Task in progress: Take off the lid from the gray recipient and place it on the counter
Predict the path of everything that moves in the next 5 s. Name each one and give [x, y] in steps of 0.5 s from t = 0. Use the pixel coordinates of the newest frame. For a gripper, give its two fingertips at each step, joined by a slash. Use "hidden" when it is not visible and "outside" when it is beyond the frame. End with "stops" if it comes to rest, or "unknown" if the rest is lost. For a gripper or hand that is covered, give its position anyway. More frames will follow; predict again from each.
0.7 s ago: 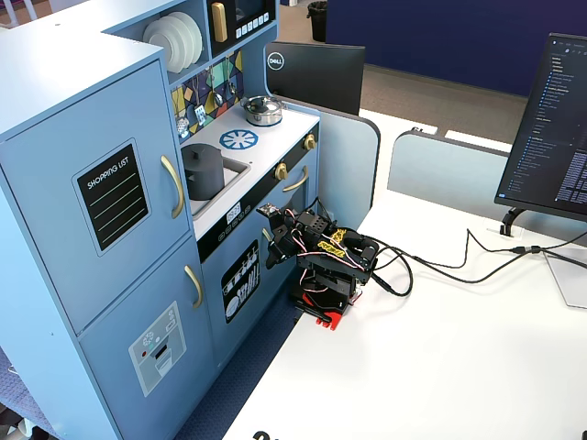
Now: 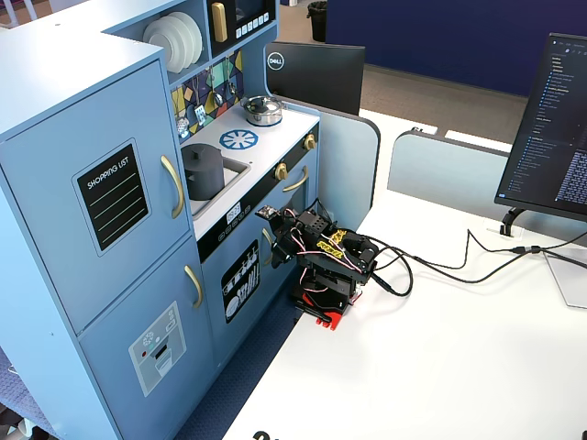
gray pot lid: [200, 157] [200, 157] [200, 157] [200, 157] [200, 157] [200, 157] [200, 157] [200, 157] [218, 142] [235, 126] [251, 120]
black robot gripper: [273, 268]/[275, 266] [250, 233]/[257, 228] [227, 199]/[239, 189] [205, 165]/[221, 151] [196, 162]/[210, 147] [191, 160]/[204, 146] [188, 159]/[201, 147] [191, 159]/[197, 153] [210, 142]/[216, 137] [230, 125]/[235, 121] [246, 117]/[252, 114]

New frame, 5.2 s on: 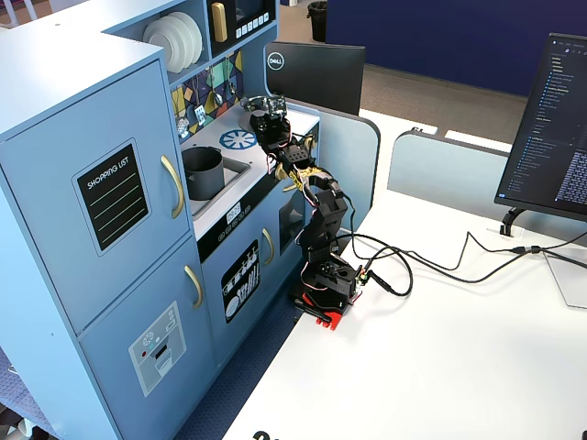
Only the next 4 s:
gray pot lid: [257, 122] [256, 142] [252, 150] stops
black robot gripper: [251, 119]/[257, 116] [250, 139]/[256, 137] [247, 148]/[253, 145] [242, 144]/[257, 138] [238, 139]/[260, 131] [235, 142]/[263, 133] [253, 219]/[265, 212] [268, 264]/[271, 261] [271, 270]/[272, 269]

